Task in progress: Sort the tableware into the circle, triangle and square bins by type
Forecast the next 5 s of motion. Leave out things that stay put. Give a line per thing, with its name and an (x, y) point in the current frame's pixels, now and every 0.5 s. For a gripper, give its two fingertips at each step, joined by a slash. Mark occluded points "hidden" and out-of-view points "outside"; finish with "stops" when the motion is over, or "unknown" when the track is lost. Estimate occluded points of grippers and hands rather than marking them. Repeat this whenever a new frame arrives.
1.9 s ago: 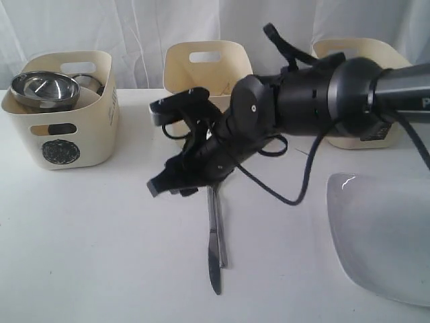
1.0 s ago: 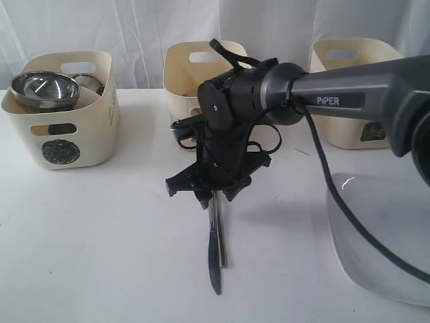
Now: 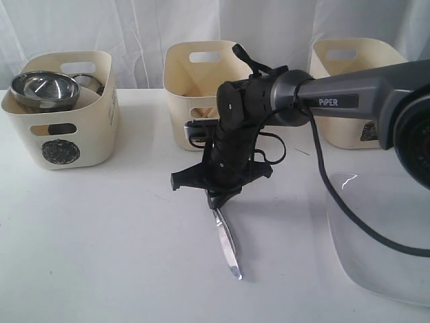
slim steel utensil: (218, 211) (213, 196) (211, 86) (213, 59) (216, 97) (212, 101) (212, 102) hidden hidden hidden hidden
black robot gripper: (212, 208)/(218, 207) (207, 199)/(213, 197) (208, 81)/(213, 81) (209, 47)/(218, 47) (210, 78)/(226, 78) (214, 80)/(232, 79) (193, 190)/(217, 182) (183, 208)/(206, 198) (205, 213)/(229, 201) (211, 225)/(231, 213) (206, 227)/(217, 221)

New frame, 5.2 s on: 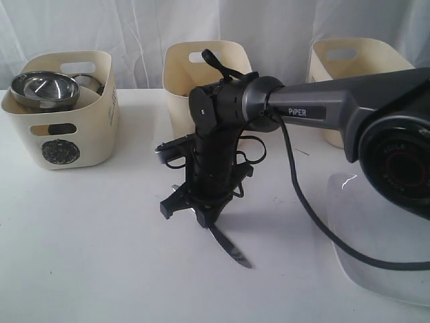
steel table knife: (214, 229) (196, 185) (222, 134) (251, 67) (222, 28) (197, 93) (201, 103) (204, 109) stops
black robot gripper: (204, 227)/(211, 224) (188, 184)/(195, 181) (216, 131)/(221, 131) (248, 61)/(250, 68) (223, 20)/(222, 26) (202, 26)/(202, 34) outside outside outside outside outside

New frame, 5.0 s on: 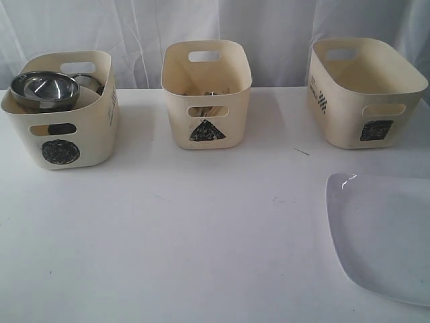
white square plate: (402, 237) (373, 256) (354, 228) (352, 223) (333, 223) (310, 229) (305, 184) (316, 94) (367, 20) (382, 33) (376, 66)
black robot gripper: outside (406, 211)/(411, 220) (398, 191)/(401, 199) (394, 183)/(397, 191) (374, 182)/(377, 191) (360, 181)/(364, 189) (368, 134)/(370, 143) (389, 45)/(391, 54) outside outside outside

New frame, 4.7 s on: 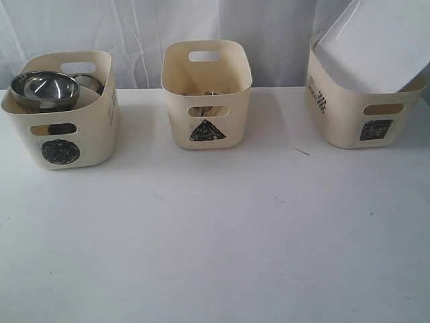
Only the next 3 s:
white square plate: (378, 50) (375, 74) stops

